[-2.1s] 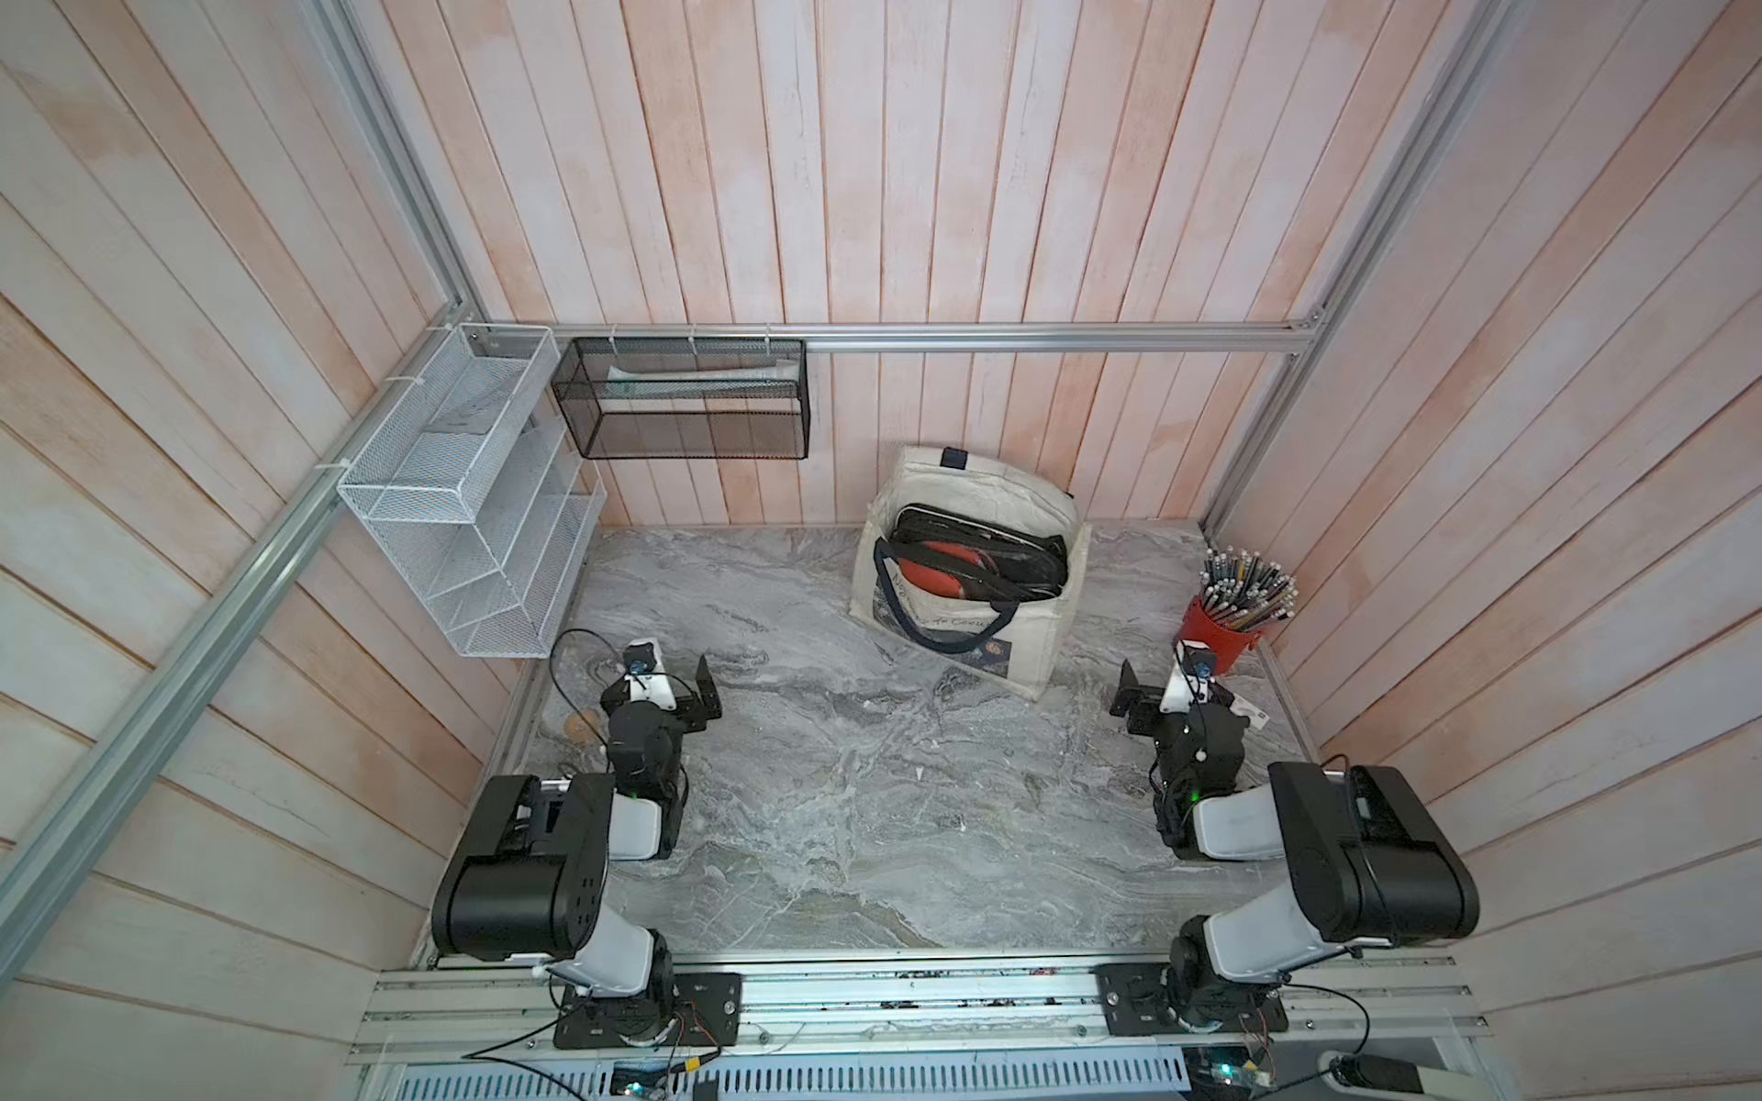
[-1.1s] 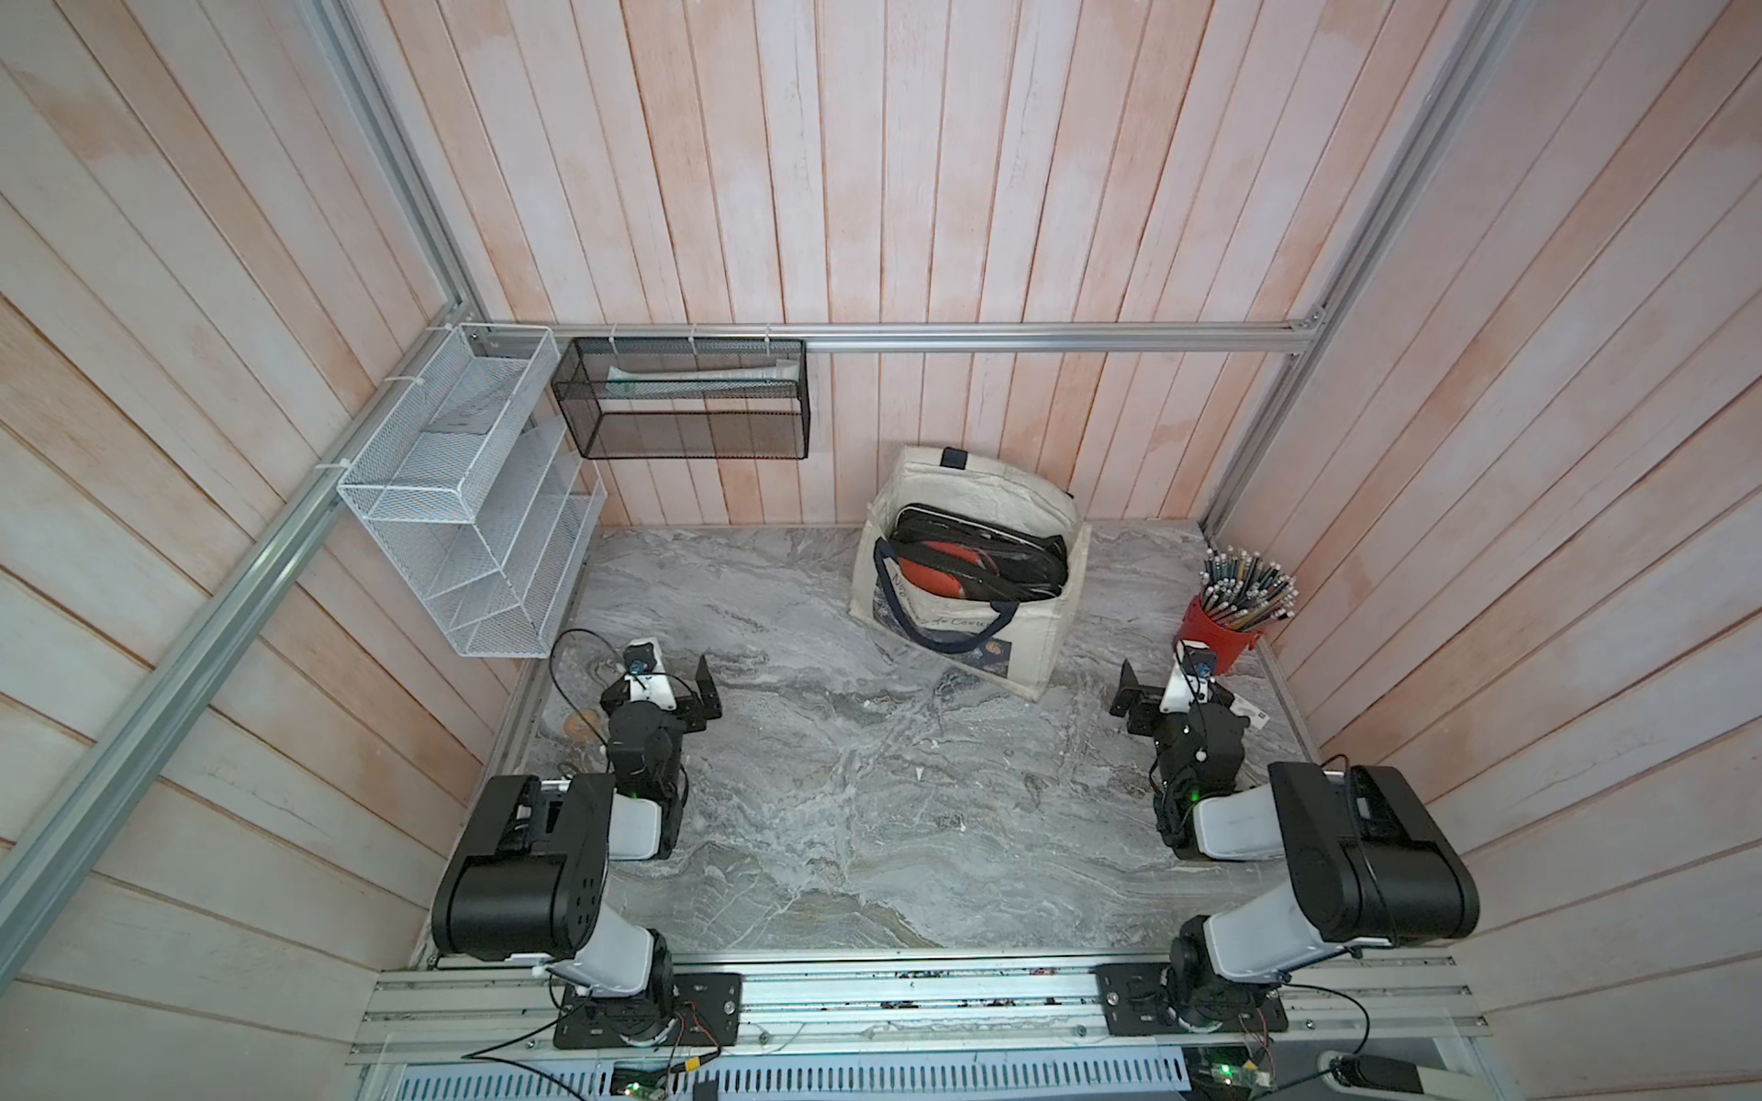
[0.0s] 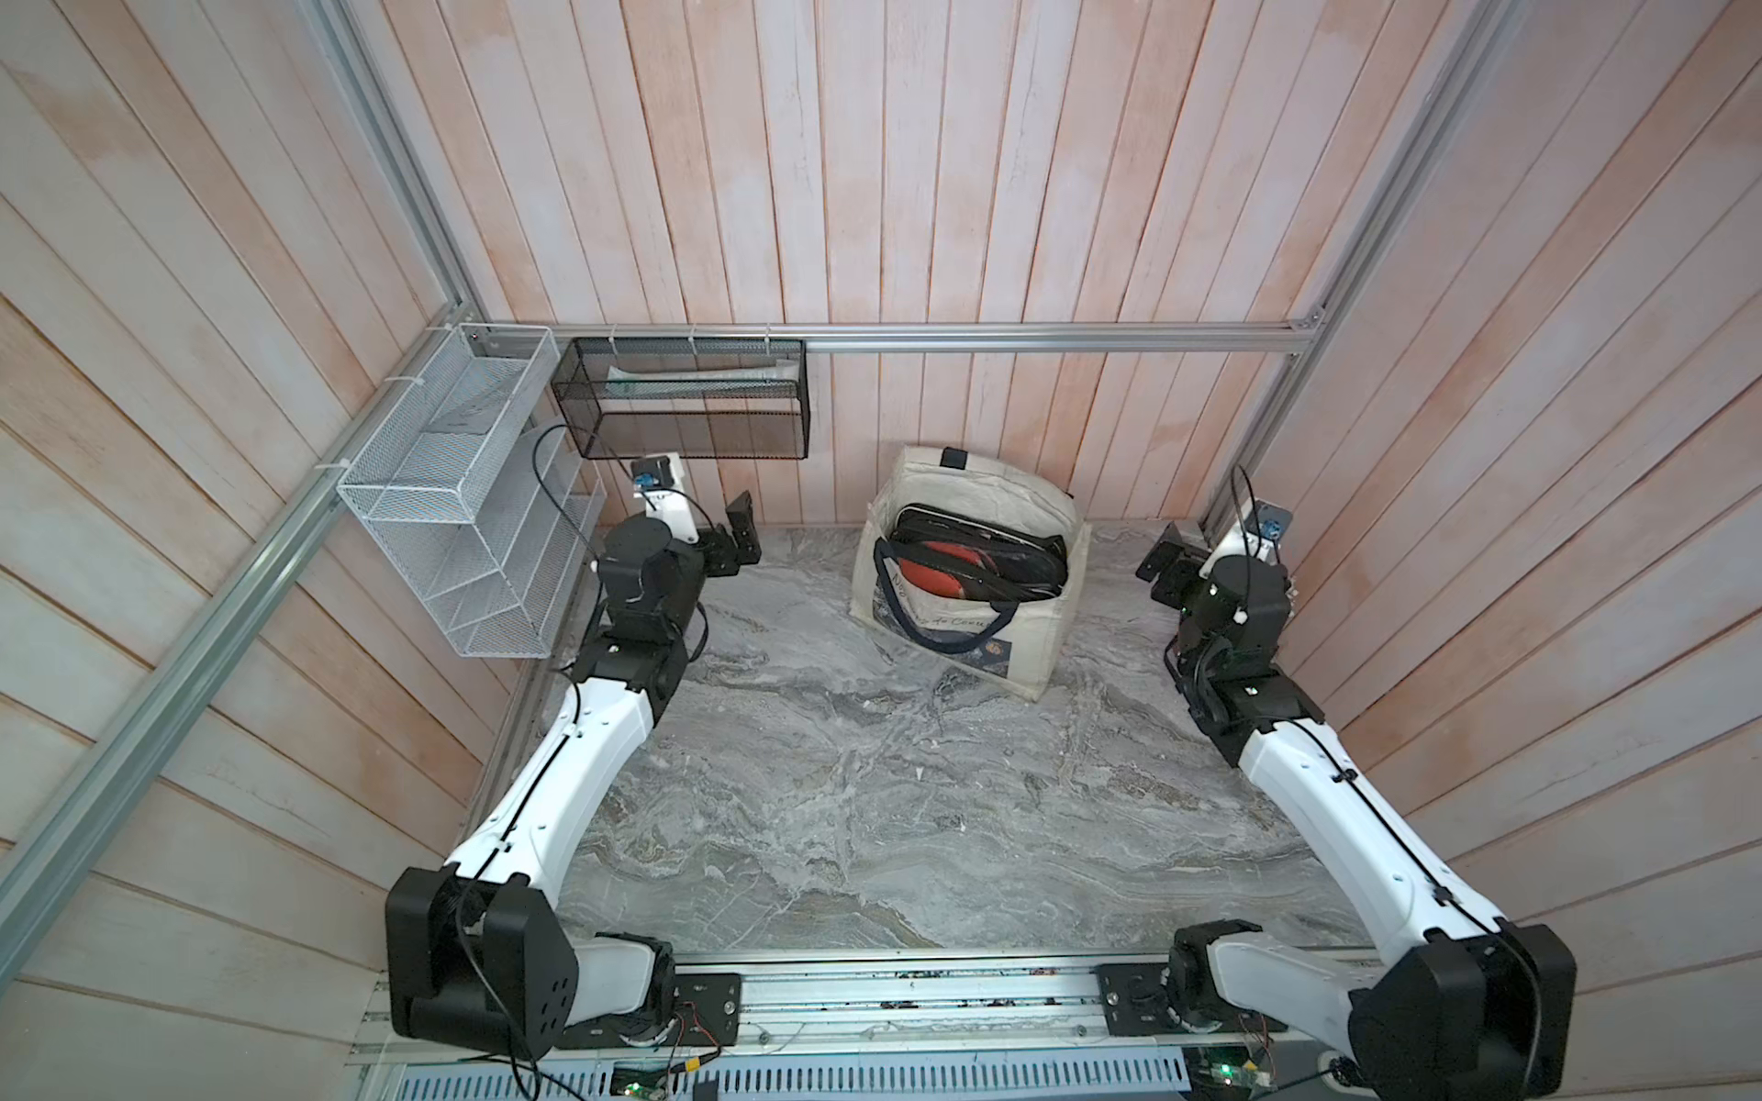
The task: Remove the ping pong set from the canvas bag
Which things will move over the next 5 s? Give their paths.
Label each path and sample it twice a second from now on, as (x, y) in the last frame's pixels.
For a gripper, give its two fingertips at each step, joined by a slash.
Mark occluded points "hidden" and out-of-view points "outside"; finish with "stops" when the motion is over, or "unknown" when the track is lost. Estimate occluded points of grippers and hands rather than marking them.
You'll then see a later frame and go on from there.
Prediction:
beige canvas bag: (969, 570) (969, 570) (969, 570) (969, 570) (969, 570) (969, 570) (946, 571) (860, 574) (820, 584) stops
black case with red paddles: (964, 578) (964, 578) (964, 578) (964, 578) (964, 578) (964, 578) (943, 580) (855, 590) (816, 608) stops
blue Deerway ping pong set with orange balls: (972, 567) (972, 567) (972, 567) (972, 567) (972, 567) (972, 565) (949, 563) (860, 571) (822, 585) stops
black case with red paddles: (980, 553) (980, 553) (980, 553) (980, 553) (980, 553) (980, 553) (956, 554) (864, 558) (825, 569) stops
white-trimmed case with red paddles: (986, 542) (986, 542) (986, 542) (986, 542) (986, 542) (986, 542) (959, 543) (867, 549) (827, 559) stops
robot's left gripper: (674, 503)/(748, 498) (799, 498)/(853, 507) (838, 471)/(892, 485) (842, 488)/(893, 500) (849, 484)/(895, 496) (874, 495)/(878, 496) (833, 513)/(836, 514) (740, 529)/(744, 529) (689, 557)/(696, 556) (665, 540)/(735, 530) (715, 544)/(717, 543)
robot's right gripper: (1172, 527)/(1249, 557) (1095, 509)/(1171, 522) (1074, 543)/(1148, 557) (1071, 554)/(1144, 568) (1051, 570)/(1121, 582) (1077, 572)/(1078, 573) (1069, 562)/(1070, 562) (979, 551)/(980, 551) (918, 562)/(932, 561) (922, 532)/(973, 520) (811, 568)/(852, 538)

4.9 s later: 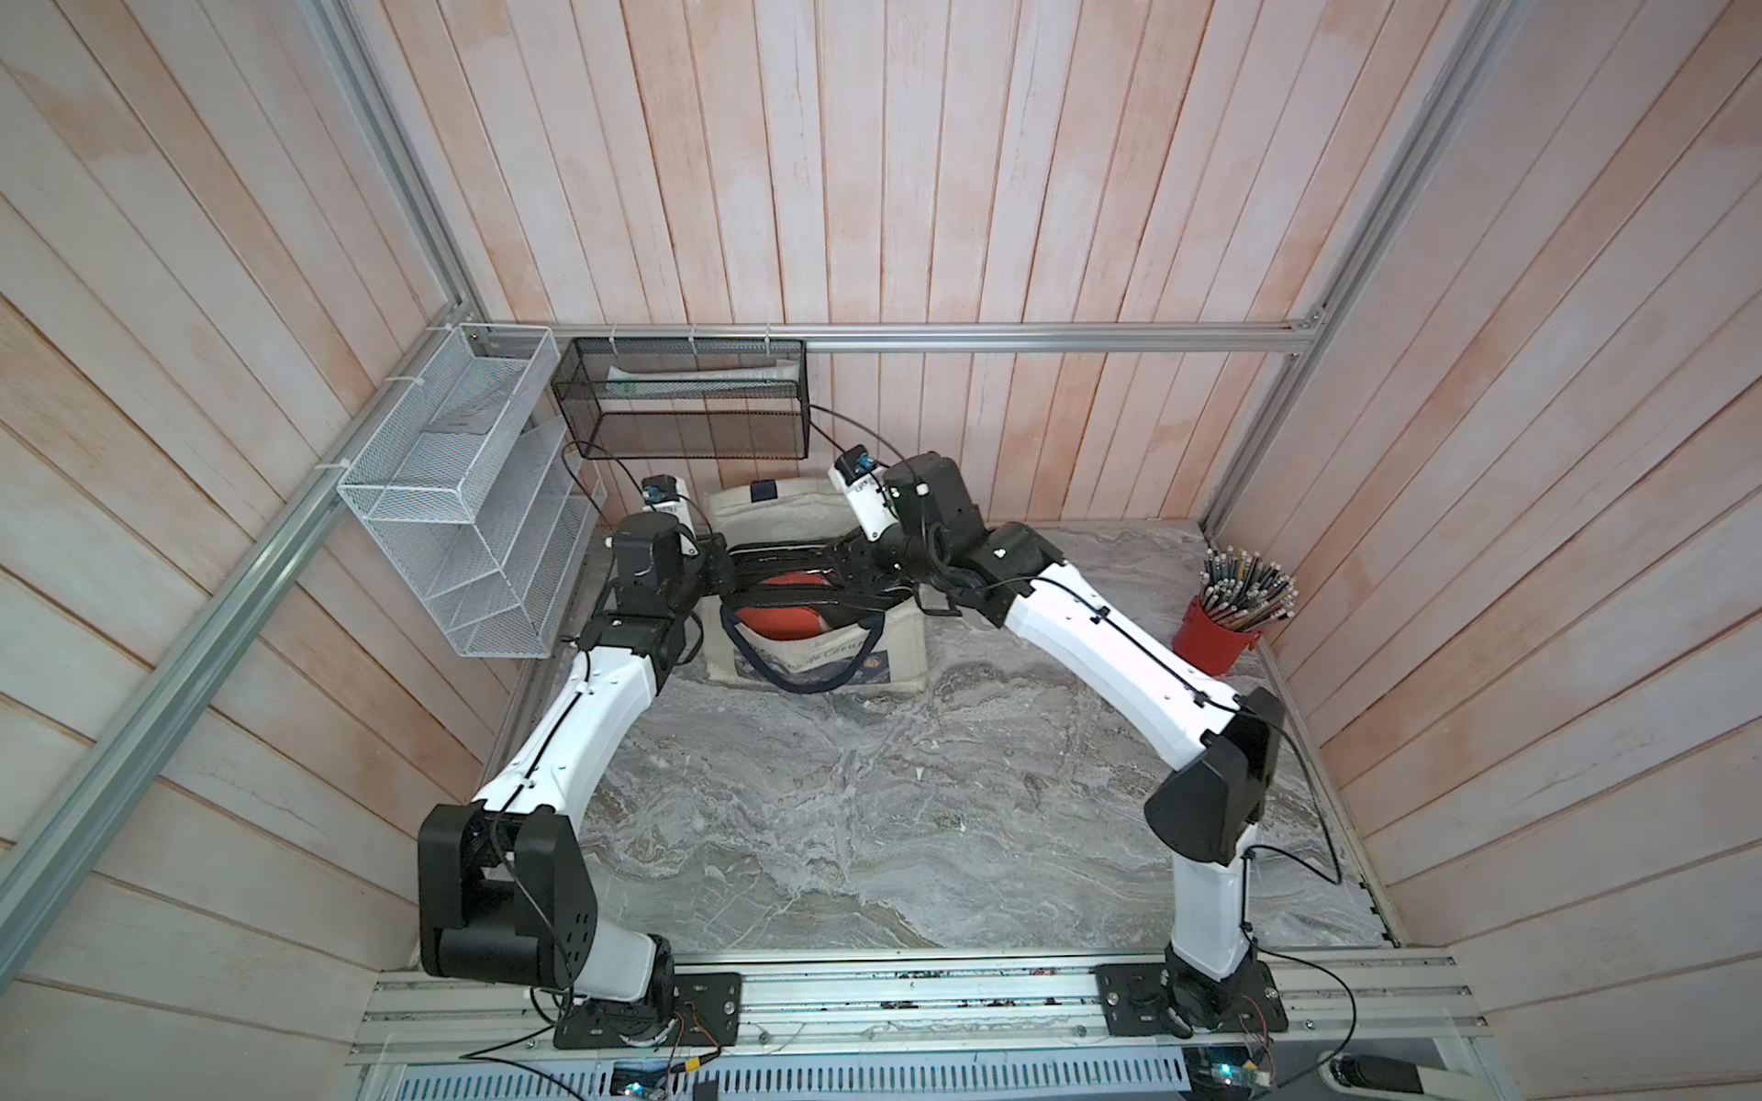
black case with red paddles: (809, 617) (801, 625) (807, 647) (807, 644) (807, 646) (805, 648) (804, 648) (805, 637) (811, 587) (897, 478) (1024, 432)
robot's left gripper: (714, 540)/(715, 540) (715, 589)/(716, 589) (724, 601)/(725, 600) (725, 600)/(726, 600) (724, 600)/(726, 600) (724, 600)/(725, 600) (710, 598)/(711, 598) (701, 581)/(702, 581) stops
robot's right gripper: (823, 554)/(866, 526) (793, 612)/(825, 577) (809, 685)/(842, 648) (804, 618)/(838, 579) (790, 652)/(815, 611) (788, 652)/(811, 614) (798, 637)/(800, 634) (804, 618)/(806, 615) (829, 560)/(831, 557) (887, 450)/(890, 448) (1095, 403)/(1099, 402)

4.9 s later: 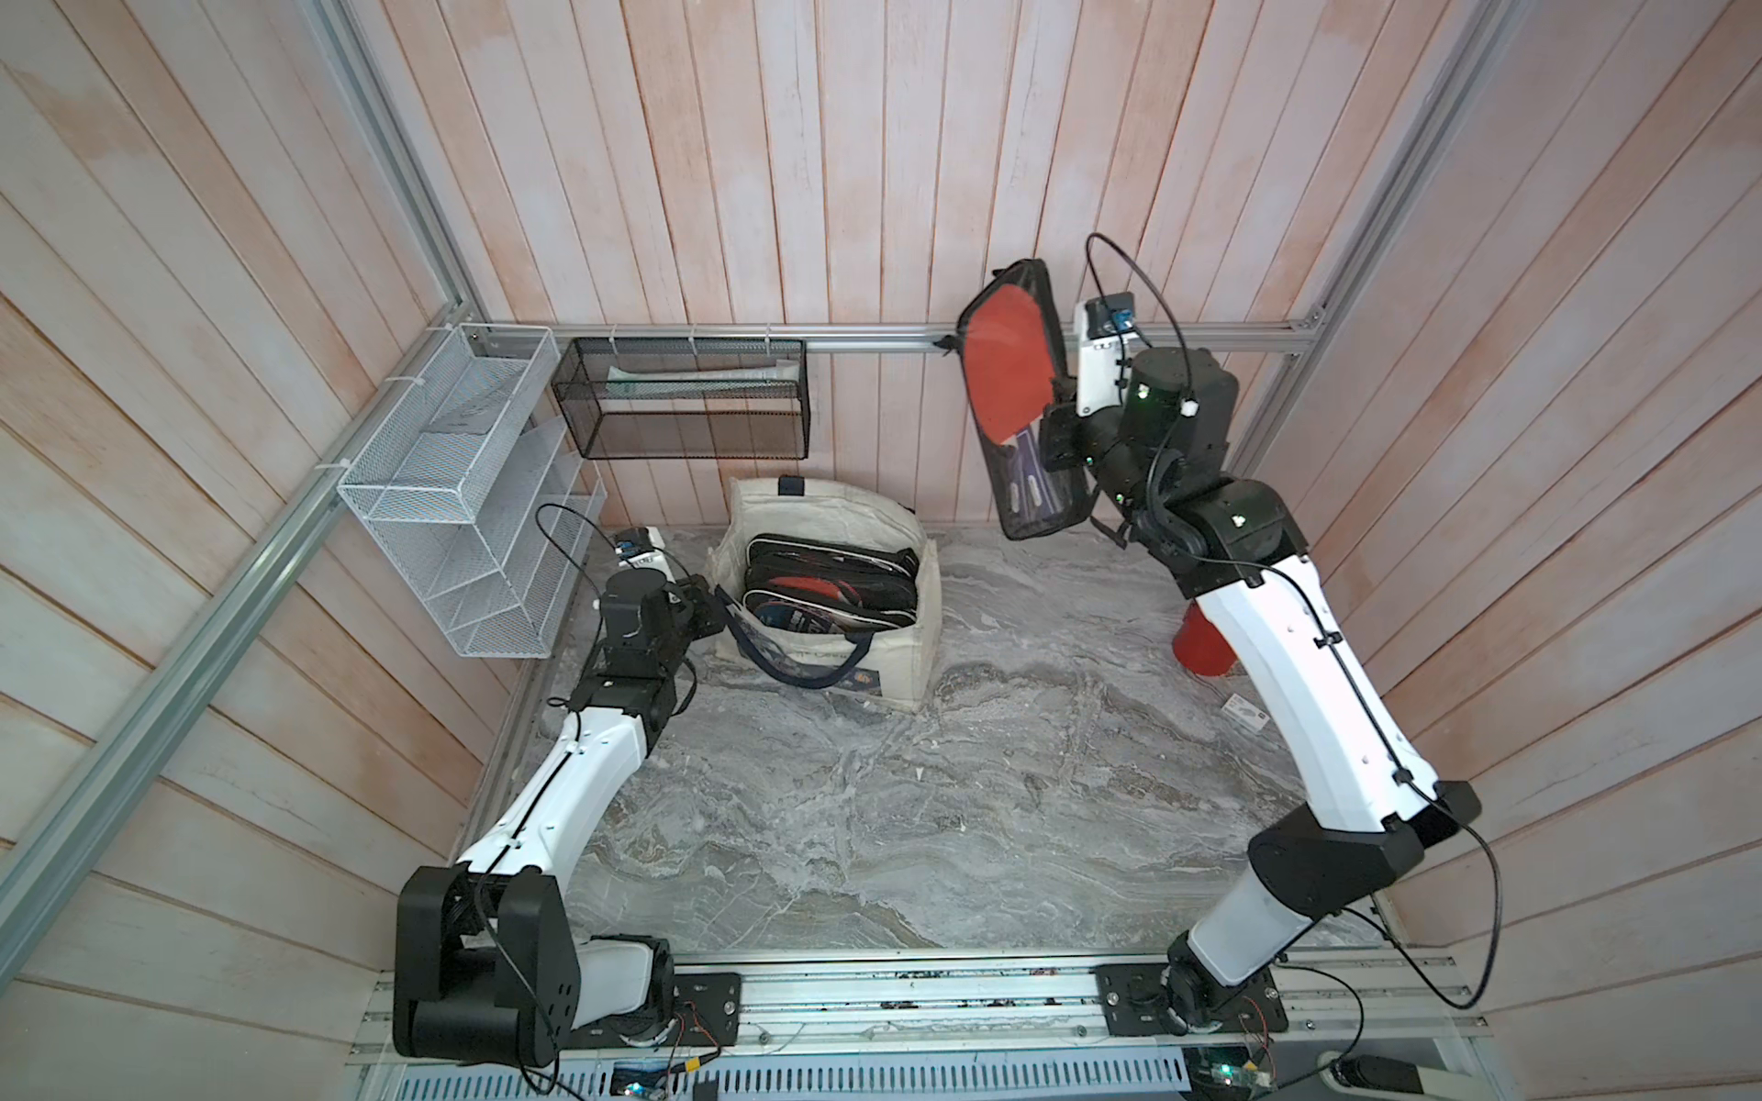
black case with red paddles: (1019, 396) (1041, 531) (1010, 575) (997, 597) (993, 609) stops
robot's left gripper: (697, 580)/(698, 579) (698, 586)/(699, 585) (698, 585)/(699, 585) (698, 585)/(699, 585) (698, 584)/(699, 584) (700, 604)/(702, 604) (658, 577)/(723, 555) (669, 543)/(729, 523) (704, 567)/(707, 566) (703, 594)/(707, 593) (705, 590)/(709, 589)
robot's right gripper: (1053, 384)/(1057, 384) (1063, 503)/(1067, 503) (1028, 544)/(1031, 545) (1030, 574)/(1033, 574) (1013, 588)/(1063, 593) (904, 495)/(966, 473) (872, 519)/(933, 489) (869, 522)/(929, 492) (847, 529)/(905, 494) (810, 604)/(849, 565) (800, 643)/(830, 606)

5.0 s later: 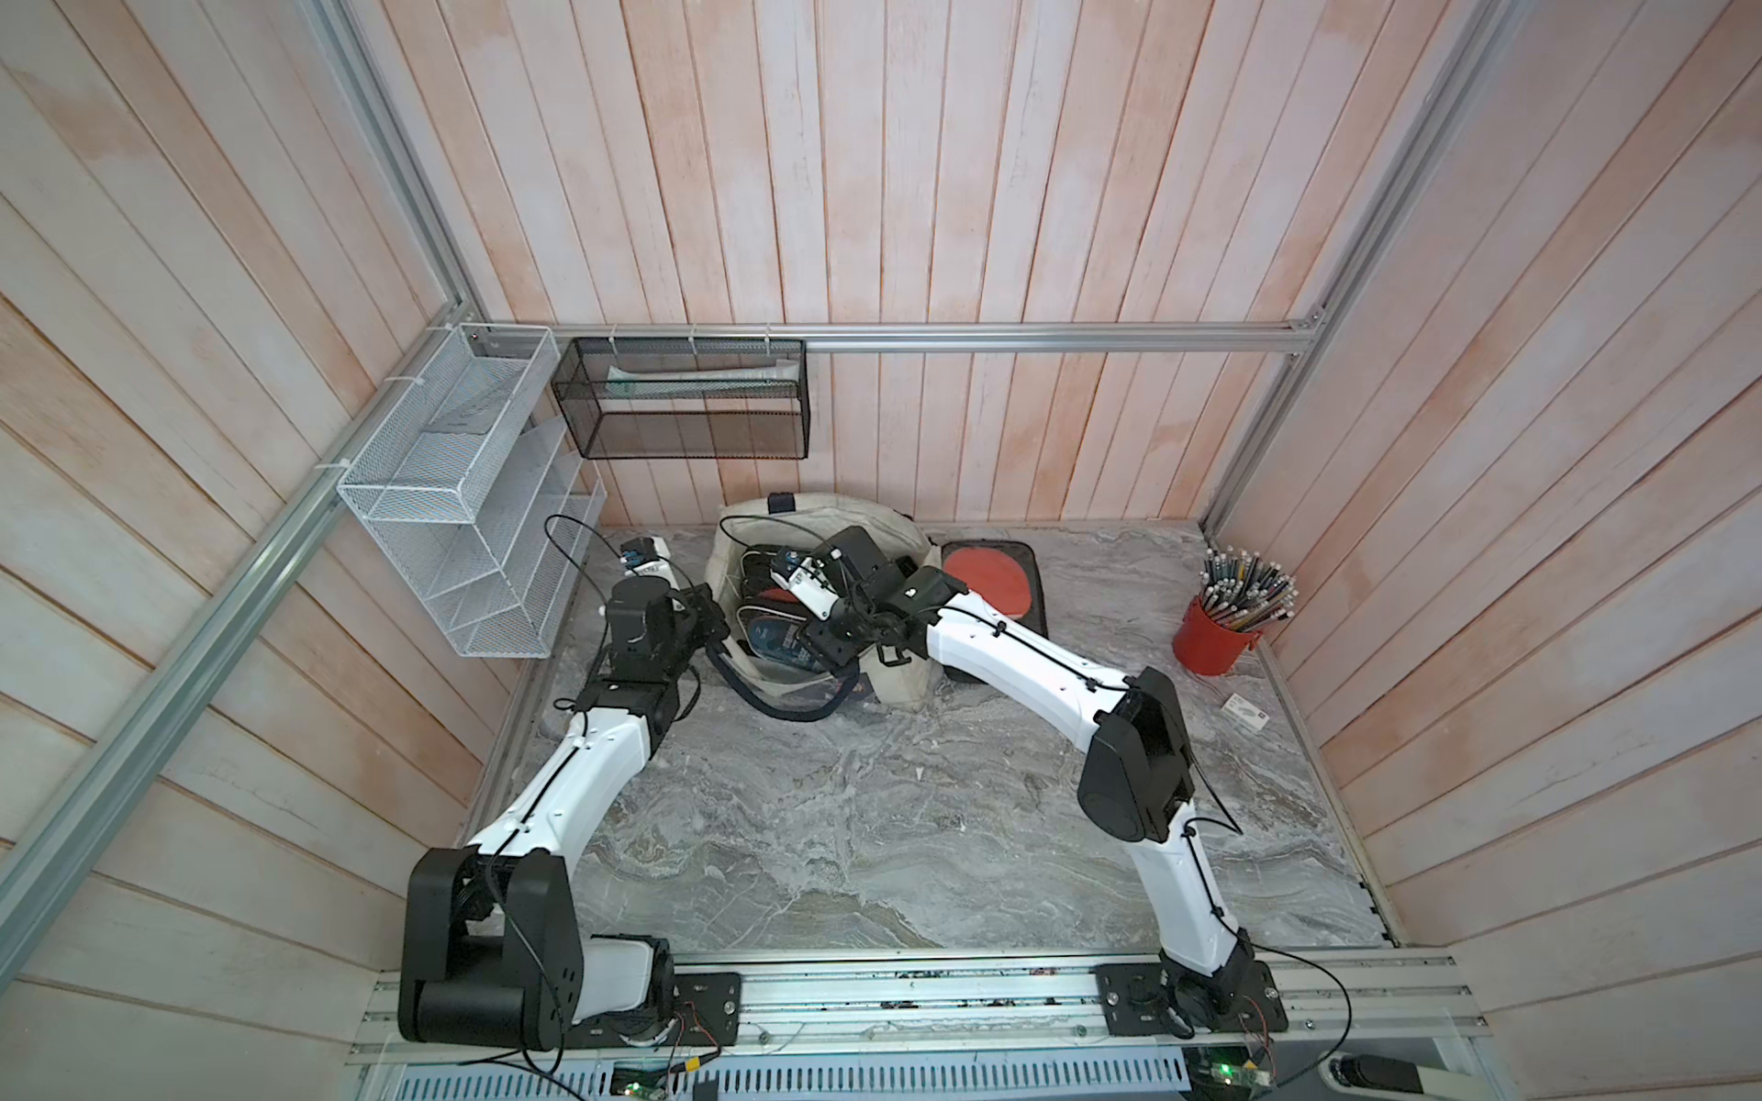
blue Deerway ping pong set with orange balls: (812, 633) (812, 633) (812, 632) (816, 583) (900, 482) (1036, 451) (1096, 548) (1132, 600) (1132, 611) (1126, 597) (1093, 603)
robot's right gripper: (800, 642)/(830, 605) (811, 631)/(824, 615) (815, 616)/(817, 614) (819, 560)/(820, 559) (907, 437)/(910, 435) (1084, 410)/(1086, 410) (1134, 531)/(1136, 531) (1146, 564)/(1148, 564) (1143, 578)/(1145, 579) (1142, 567)/(1144, 568) (1127, 587)/(1129, 587)

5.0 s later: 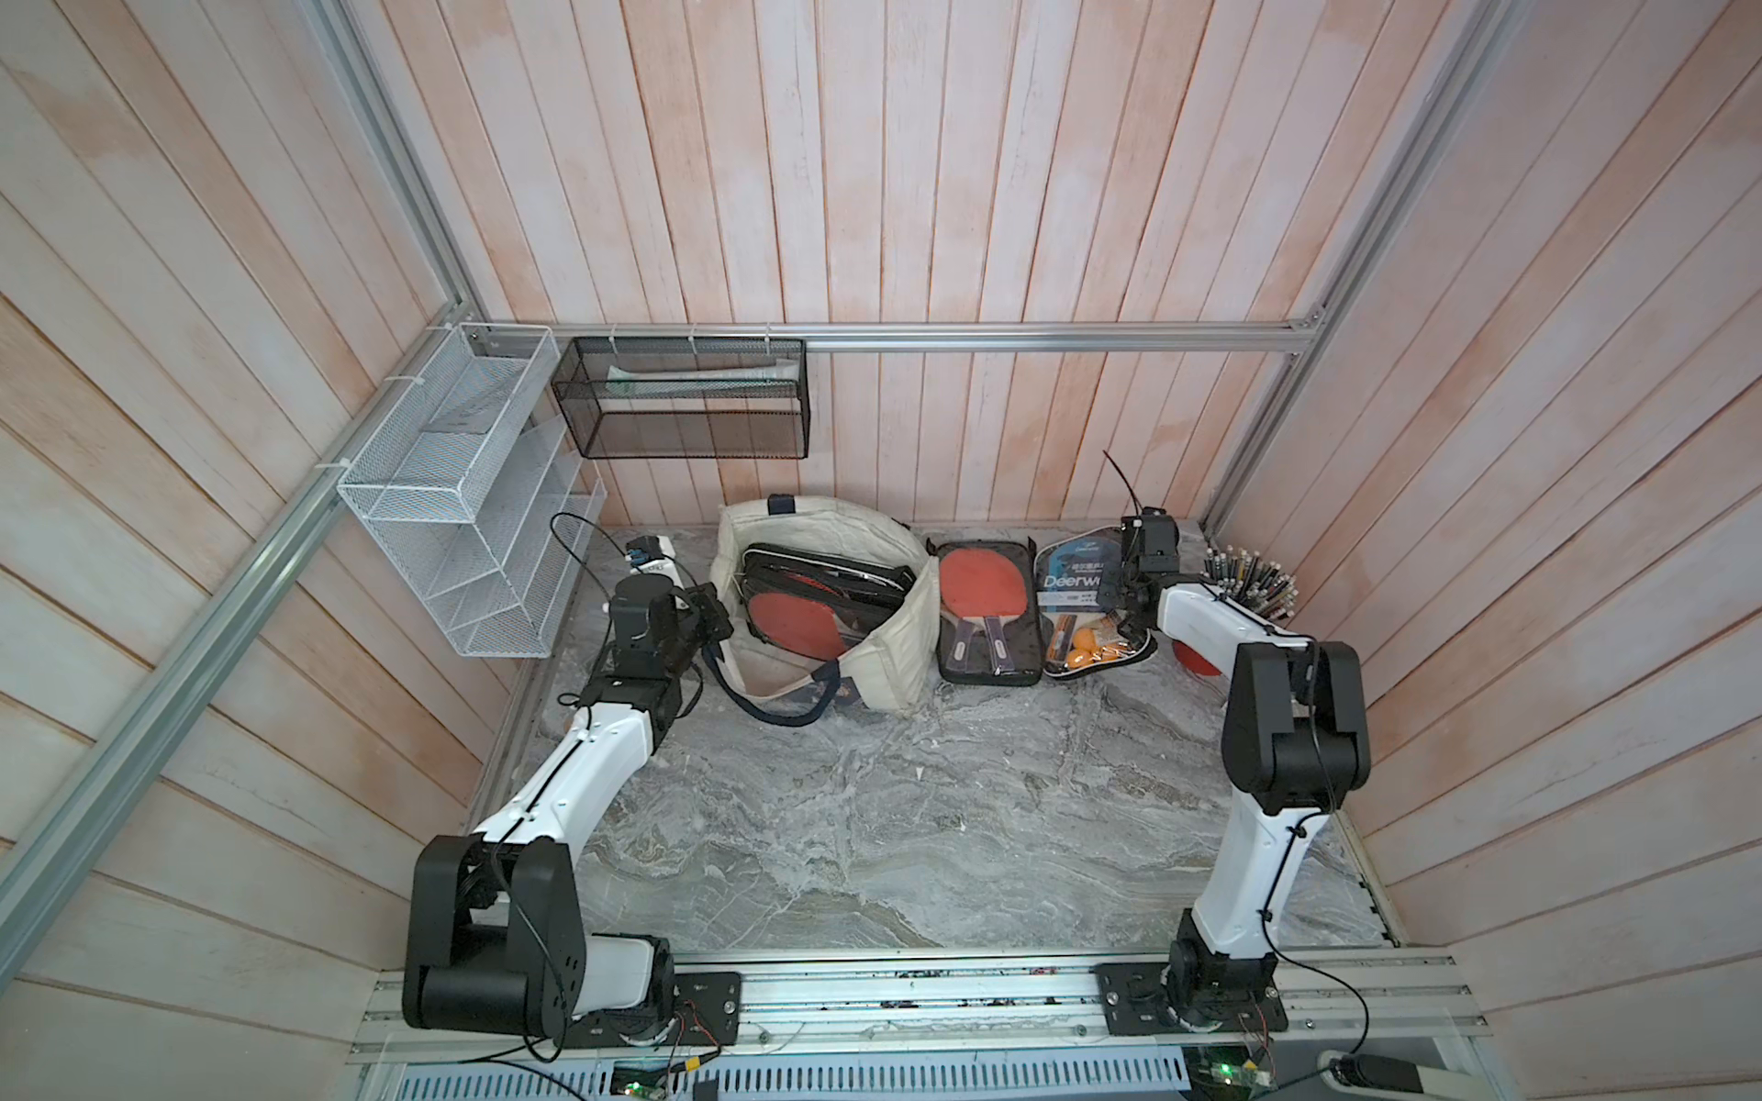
black case with red paddles: (818, 619) (816, 619) (815, 619) (815, 619) (815, 619) (815, 619) (812, 622) (812, 625) (810, 589) (882, 483) (1014, 452)
robot's right gripper: (1127, 586)/(1129, 586) (1092, 594)/(1143, 601) (999, 518)/(1066, 509) (839, 519)/(891, 484) (797, 596)/(834, 558) (804, 617)/(836, 583) (811, 625)/(838, 596) (821, 615)/(825, 610) (819, 568)/(825, 561) (895, 453)/(905, 447) (1044, 447)/(1056, 444)

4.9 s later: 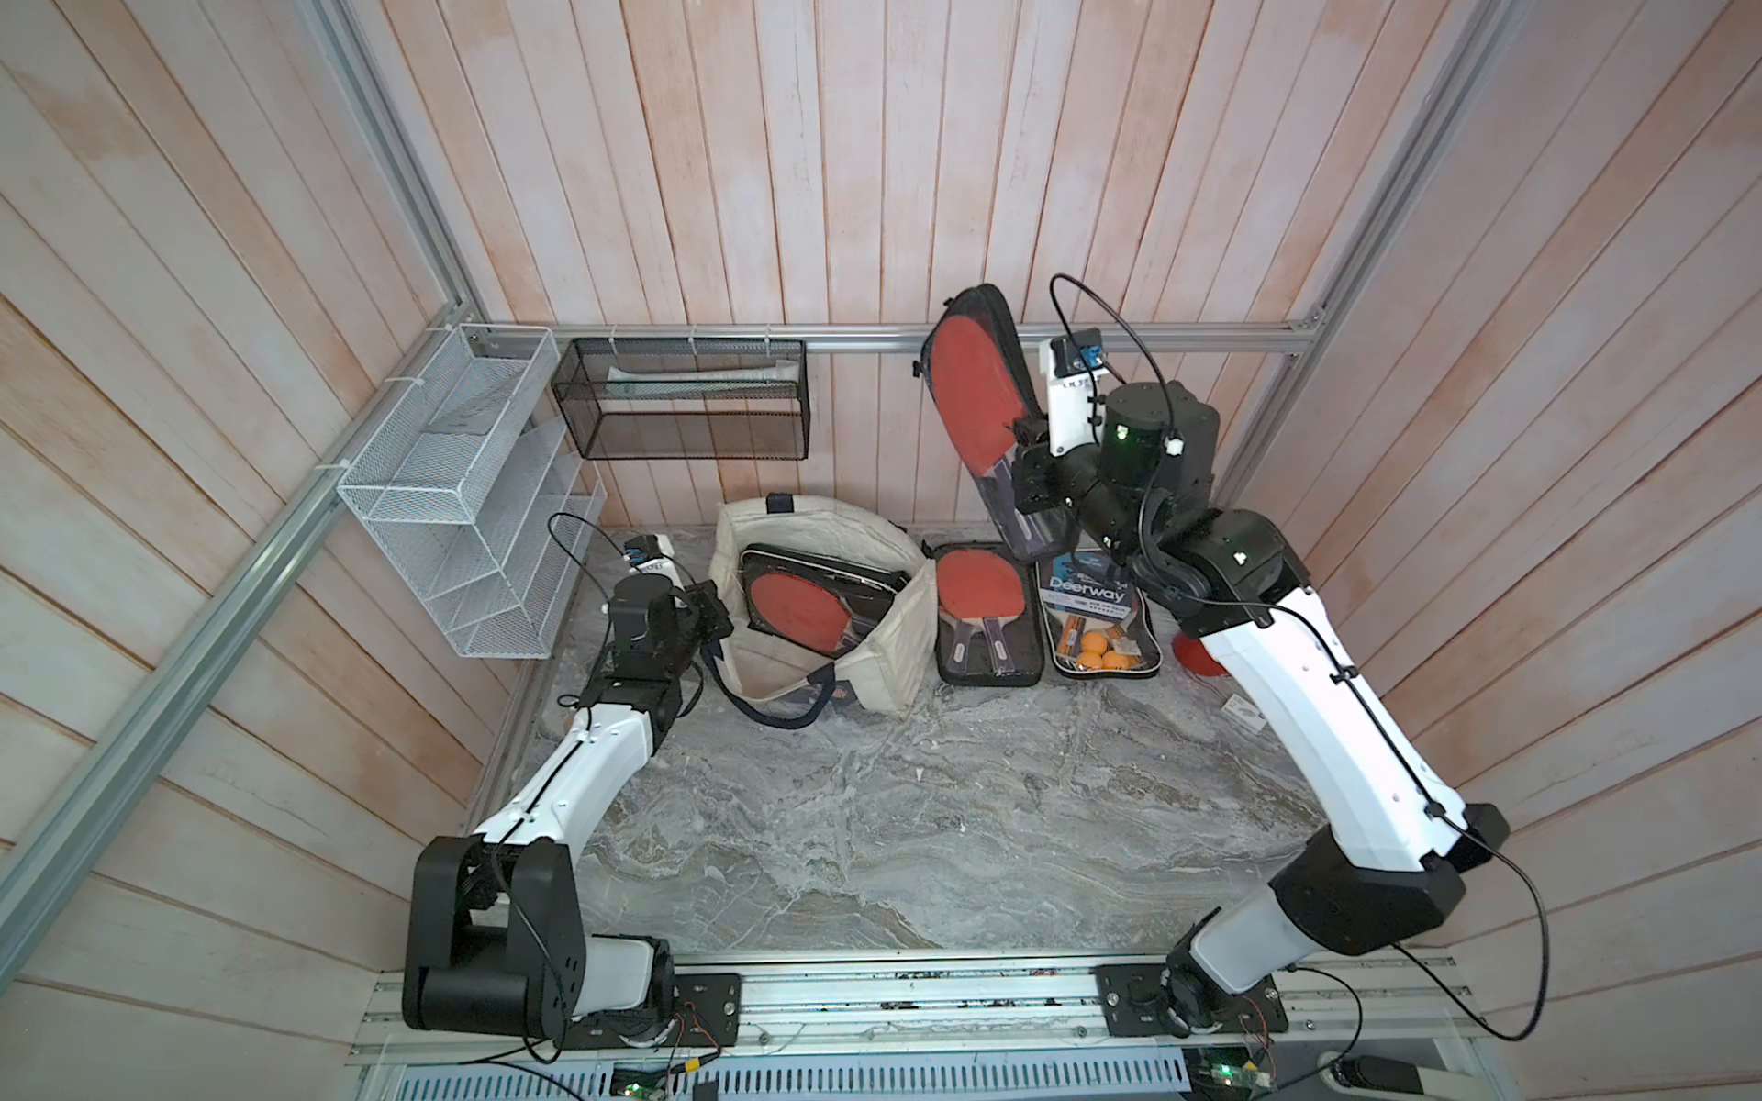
black case with red paddles: (994, 421) (1094, 576) (1127, 702) (1132, 759) stops
robot's right gripper: (1018, 423)/(1030, 419) (1141, 558)/(1153, 558) (1155, 690)/(1165, 693) (1159, 721)/(1168, 726) (1159, 708)/(1208, 738) (1103, 656)/(1170, 675) (904, 550)/(969, 524) (792, 559)/(839, 527) (796, 603)/(839, 572) (802, 613)/(844, 584) (811, 608)/(842, 588)

